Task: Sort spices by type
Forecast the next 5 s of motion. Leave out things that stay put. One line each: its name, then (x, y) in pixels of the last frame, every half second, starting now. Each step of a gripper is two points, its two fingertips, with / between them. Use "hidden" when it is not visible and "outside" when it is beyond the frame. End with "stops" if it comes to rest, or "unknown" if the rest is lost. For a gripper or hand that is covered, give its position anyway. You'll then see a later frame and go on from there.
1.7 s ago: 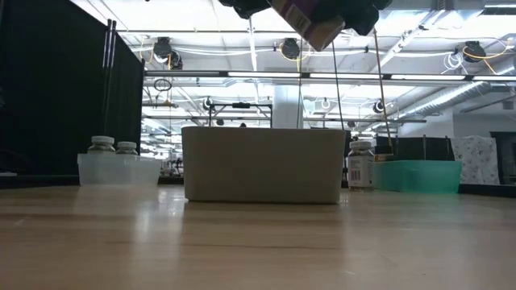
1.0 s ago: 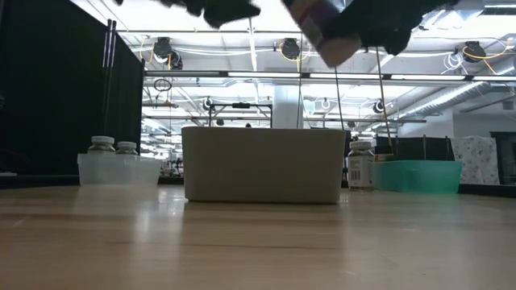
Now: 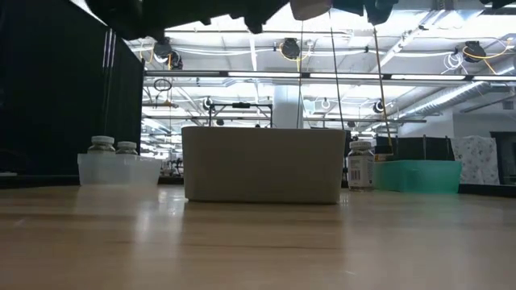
purple-labeled spice bottle: (310, 0) (302, 4) (294, 8) (286, 12) (253, 29) (263, 8) (268, 6) (307, 34) (347, 61) (387, 88) (397, 110)
robot's left gripper: outside outside outside (305, 9)/outside (272, 44)/(269, 37) (281, 16)/(280, 7) (287, 13)/(286, 4) (288, 10)/(287, 1) (276, 25)/(280, 16) (238, 18)/(245, 14) (224, 8)/(229, 2)
robot's right gripper: outside outside outside/(307, 10) (317, 16)/(324, 34) outside outside outside outside outside/(286, 3) (369, 70)/(384, 71) (411, 111)/(428, 113)

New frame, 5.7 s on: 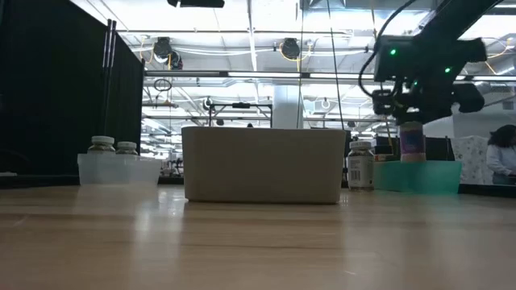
purple-labeled spice bottle: (412, 142) (416, 154) (425, 165) stops
white-labeled spice bottle: (360, 166) (360, 166) (360, 166) (360, 166) (360, 166) (360, 166) (360, 166) (358, 164) (356, 155) (287, 77) (218, 50)
robot's left gripper: (224, 6)/outside (223, 9)/(229, 2) (217, 24)/(221, 18) (188, 53)/(191, 52) (159, 44)/(162, 39) (155, 48)/(157, 44) (154, 50)/(156, 46) (155, 50)/(157, 46) (155, 51)/(156, 45) (177, 53)/(174, 43) (201, 34)/(200, 29)
robot's right gripper: (401, 120)/(418, 120) (397, 132)/(419, 131) (389, 126)/(416, 125) (330, 87)/(350, 92) (357, 124)/(373, 123) (349, 131)/(366, 132) (357, 147)/(374, 146) (352, 148)/(365, 148) (351, 136)/(362, 136) (297, 45)/(306, 57) (232, 24)/(241, 40)

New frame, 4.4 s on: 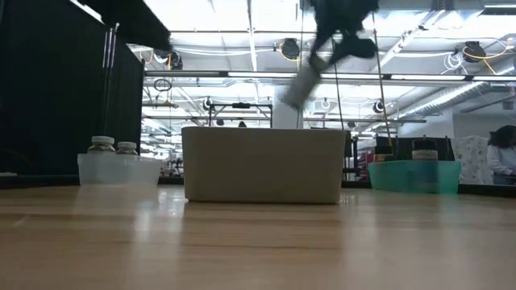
white-labeled spice bottle: (304, 83) (221, 51) (204, 45) (200, 36) hidden hidden hidden hidden hidden hidden (254, 17)
robot's left gripper: (170, 52)/(168, 41) (200, 29)/(197, 21) (202, 53)/(208, 56) (206, 61)/(209, 65) (211, 49)/(213, 49) outside outside outside outside (242, 15)/outside outside
robot's right gripper: (317, 67)/(326, 75) (241, 26)/(249, 42) (222, 21)/(231, 38) (221, 16)/(230, 35) outside outside outside outside outside outside (239, 7)/(245, 13)

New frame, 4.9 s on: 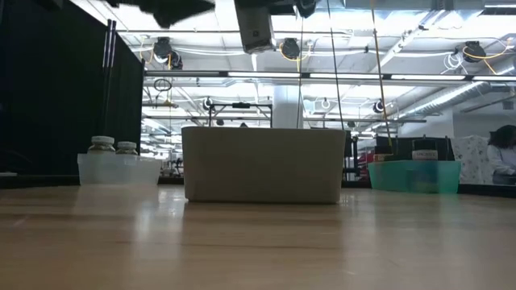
white-labeled spice bottle: (254, 16) (254, 21) (255, 26) (255, 26) (255, 27) (212, 67) (158, 90) (133, 122) (126, 144) (125, 158) (125, 161)
robot's left gripper: (216, 12)/outside outside (256, 4)/outside (261, 1)/outside outside (223, 45)/(235, 43) (161, 73)/(176, 73) (125, 102)/(142, 103) (122, 124)/(139, 126) (120, 137)/(139, 139) (120, 138)/(140, 140)
robot's right gripper: (240, 2)/(245, 8) (239, 13)/(246, 19) (240, 15)/(246, 20) (240, 16)/(247, 22) (240, 16)/(247, 22) (249, 23)/(268, 32) (253, 34)/(270, 41) (254, 38)/(271, 44) (255, 41)/(272, 46) stops

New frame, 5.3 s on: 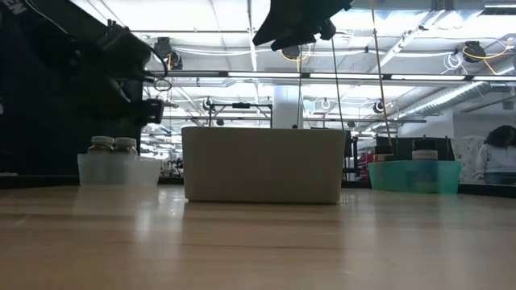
robot's left gripper: (124, 127)/(143, 129) (176, 81)/(183, 72) (144, 27)/(139, 20) (138, 45)/(137, 43) (128, 48)/(126, 44) (137, 72)/(136, 69) stops
robot's right gripper: (256, 42)/(272, 47) (243, 12)/(256, 22) (267, 13)/(277, 22) outside/(344, 3) (401, 14)/(395, 29) outside/(413, 5) outside/(411, 8) stops

